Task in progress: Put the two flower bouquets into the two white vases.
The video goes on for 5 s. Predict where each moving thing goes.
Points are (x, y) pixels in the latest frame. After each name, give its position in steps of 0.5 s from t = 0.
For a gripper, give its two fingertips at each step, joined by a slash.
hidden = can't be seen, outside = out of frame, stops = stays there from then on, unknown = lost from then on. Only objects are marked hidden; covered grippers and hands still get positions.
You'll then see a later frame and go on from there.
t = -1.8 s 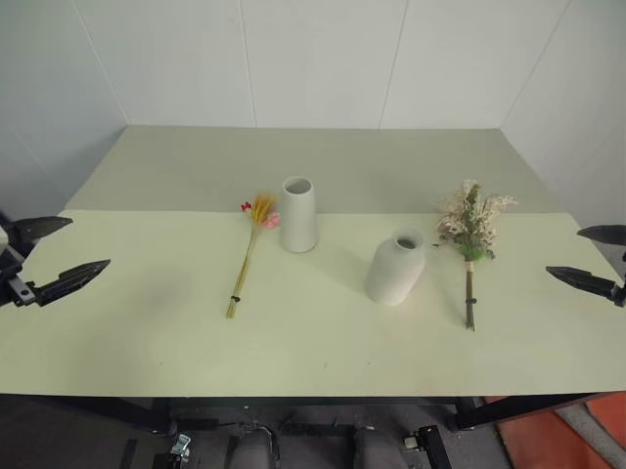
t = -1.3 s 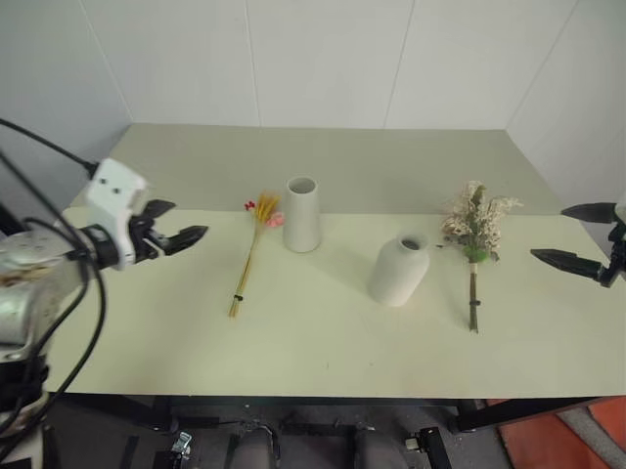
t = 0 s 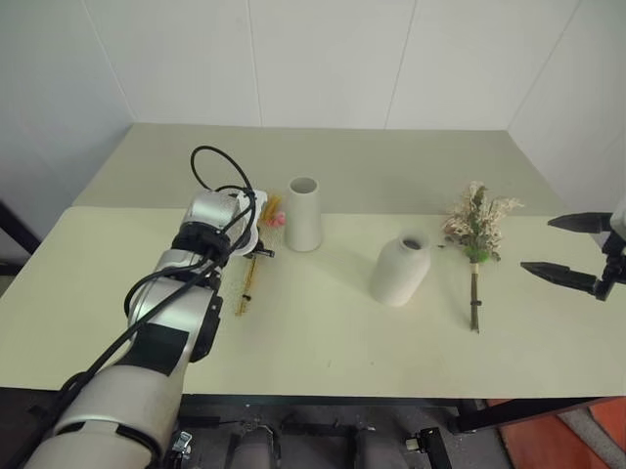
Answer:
wheat bouquet with pink flowers: (257, 248) (244, 179) (225, 96) (226, 57) (250, 73) (267, 78) (294, 92) (320, 124) (312, 131) (306, 132) (306, 132)
left gripper: (245, 255)/(262, 253) (240, 184)/(246, 184) (228, 96)/(232, 97) (233, 57)/(237, 57) (260, 79)/(264, 78) (276, 89)/(280, 89) (299, 114)/(303, 114) (307, 129)/(324, 138) (253, 124)/(279, 147) (226, 158)/(238, 201) (229, 206)/(224, 262)
right gripper: (547, 223)/(519, 264) (551, 227)/(523, 268) (556, 229)/(527, 270) (562, 228)/(532, 269) (565, 223)/(533, 264) (573, 221)/(539, 263) (577, 219)/(542, 262) (574, 220)/(539, 263) (569, 226)/(535, 266) (543, 233)/(508, 260) (502, 245)/(474, 257)

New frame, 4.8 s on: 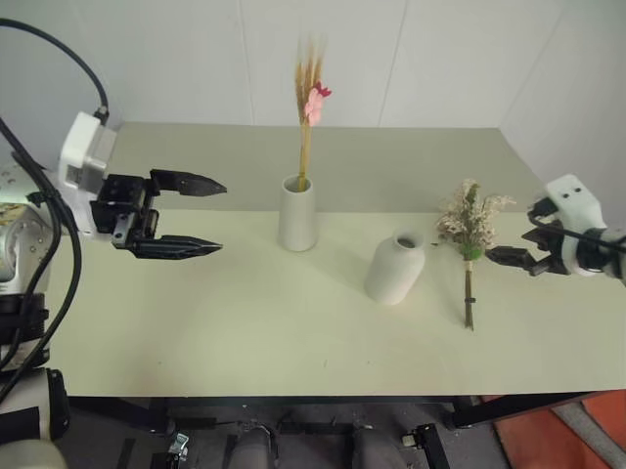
cream bouquet with roses and leaves: (473, 244) (473, 244) (462, 243) (517, 115) (528, 85) (504, 98) (478, 118) (455, 143) (427, 163) stops
left gripper: (227, 191)/(223, 246) (232, 224)/(225, 280) (234, 232)/(229, 289) (228, 223)/(226, 281) (223, 218)/(222, 275) (220, 218)/(222, 275) (218, 219)/(222, 275) (218, 219)/(221, 275) (216, 215)/(219, 271) (194, 222)/(202, 278) (170, 229)/(183, 285)
right gripper: (521, 236)/(485, 253) (480, 255)/(462, 262) (469, 260)/(464, 264) (500, 164)/(497, 167) (484, 126)/(479, 129) (460, 150)/(454, 154) (436, 179)/(430, 183) (437, 201)/(408, 219) (442, 232)/(416, 259) (496, 230)/(473, 264) (554, 226)/(534, 266)

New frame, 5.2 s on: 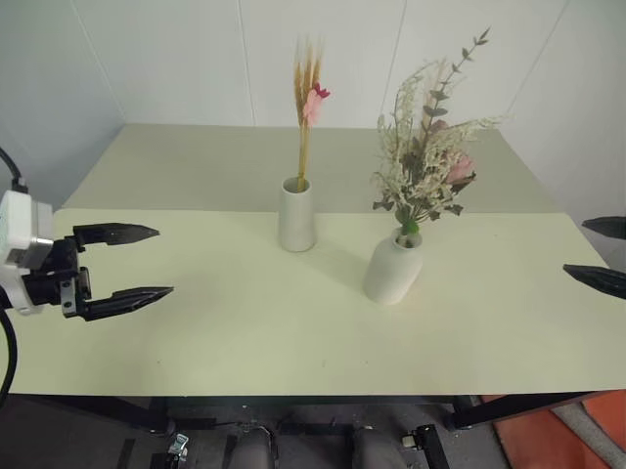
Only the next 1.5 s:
left gripper: (159, 233)/(174, 288) (148, 239)/(160, 296) (141, 240)/(154, 298) (139, 237)/(154, 296)
right gripper: (581, 224)/(562, 267) (578, 225)/(561, 266) (571, 226)/(553, 266) (567, 230)/(551, 270)

